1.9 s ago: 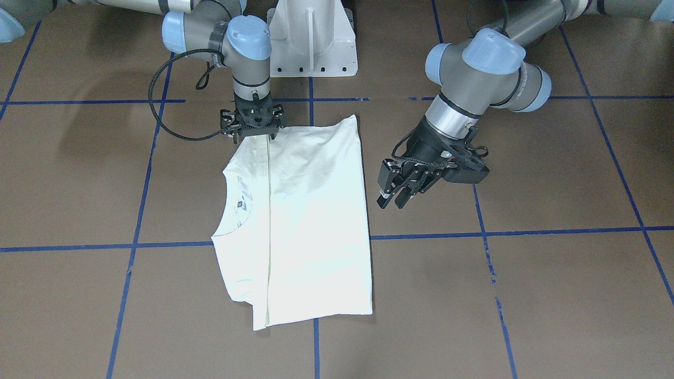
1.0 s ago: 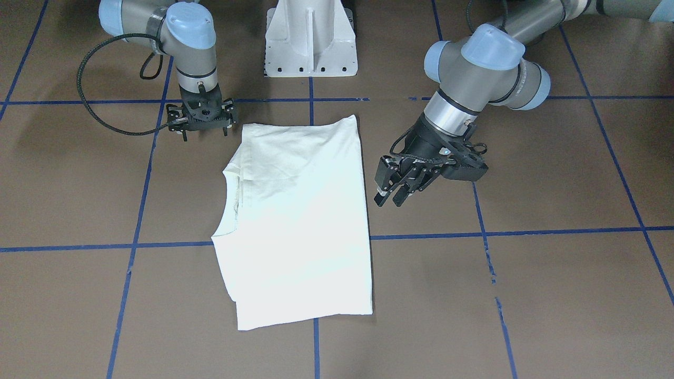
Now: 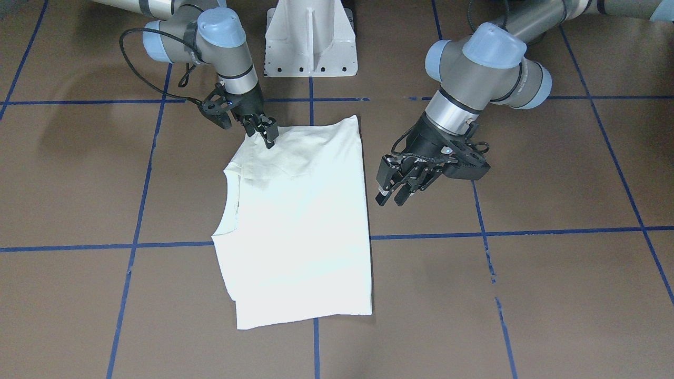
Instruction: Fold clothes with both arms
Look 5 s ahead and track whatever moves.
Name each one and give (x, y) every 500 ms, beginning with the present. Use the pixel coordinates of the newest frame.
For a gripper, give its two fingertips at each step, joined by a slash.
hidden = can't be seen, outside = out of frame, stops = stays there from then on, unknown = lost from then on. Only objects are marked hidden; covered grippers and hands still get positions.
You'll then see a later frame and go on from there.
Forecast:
robot's left gripper: (396, 205)/(379, 205) (396, 205)/(378, 205) (396, 205)/(378, 205) (396, 204)/(377, 204) (396, 204)/(377, 204) (396, 204)/(377, 204) (399, 191)/(381, 191) (372, 152)/(356, 155) (360, 133)/(345, 137) (359, 126)/(344, 129) (351, 123)/(347, 124)
robot's right gripper: (270, 148)/(252, 137) (269, 145)/(253, 134) (264, 142)/(248, 131) (263, 141)/(249, 131) (262, 140)/(251, 133) (258, 137)/(257, 136) (259, 131)/(258, 130) (253, 128)/(252, 127) stops

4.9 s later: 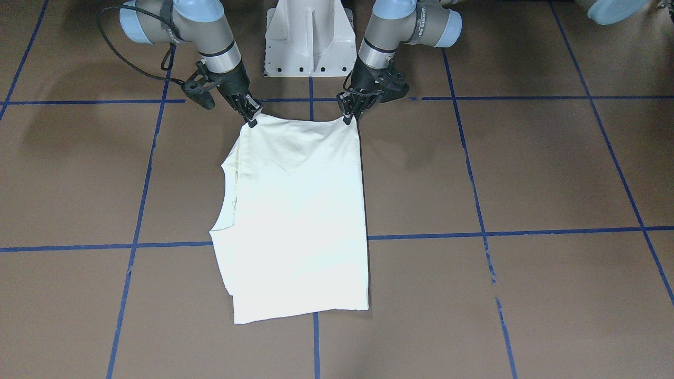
white T-shirt: (297, 218) (298, 202) (300, 181) (303, 164) (302, 175) (303, 185) (305, 195) (306, 203) stops
robot's left gripper: (354, 123)/(345, 125) (351, 119)/(350, 119) (357, 80)/(357, 80) (348, 60)/(348, 60) (353, 108)/(352, 108) (361, 165)/(360, 165) (363, 208)/(362, 209) (373, 221)/(365, 222) (385, 206)/(381, 206) (374, 202)/(374, 202) (365, 187)/(365, 187)
robot's right gripper: (253, 127)/(252, 127) (252, 125)/(251, 124) (252, 94)/(251, 94) (259, 72)/(258, 72) (256, 104)/(254, 104) (250, 163)/(249, 162) (252, 202)/(251, 201) (251, 220)/(250, 219) stops

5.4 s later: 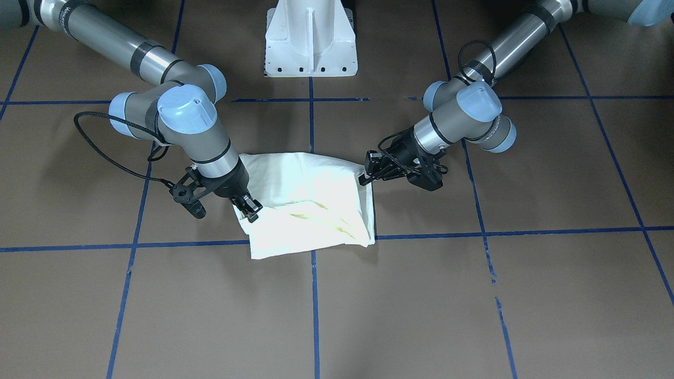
robot's left gripper: (360, 184)/(360, 184) (357, 180)/(356, 180) (359, 161)/(359, 161) (366, 142)/(366, 142) (363, 145)/(363, 145) (340, 164)/(340, 164) (344, 166)/(343, 166) (351, 171)/(351, 171) (361, 172)/(360, 172) (364, 172)/(364, 172) (378, 171)/(378, 171)

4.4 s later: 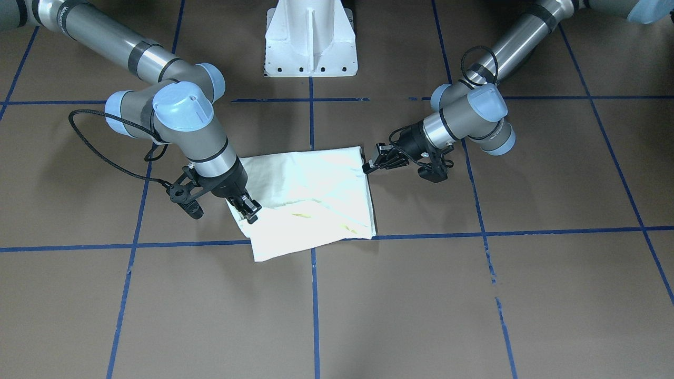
robot's left gripper: (363, 172)/(363, 172) (376, 171)/(376, 171) (368, 181)/(368, 181) (350, 197)/(350, 197) (364, 211)/(364, 210) (389, 214)/(388, 214) (442, 201)/(442, 201) (558, 179)/(558, 179) outside outside outside
robot's right gripper: (253, 222)/(251, 221) (254, 229)/(247, 223) (262, 230)/(240, 211) (273, 218)/(247, 199) (274, 216)/(249, 197) (268, 216)/(243, 196) (213, 221)/(186, 205) (95, 205)/(60, 198) outside outside outside

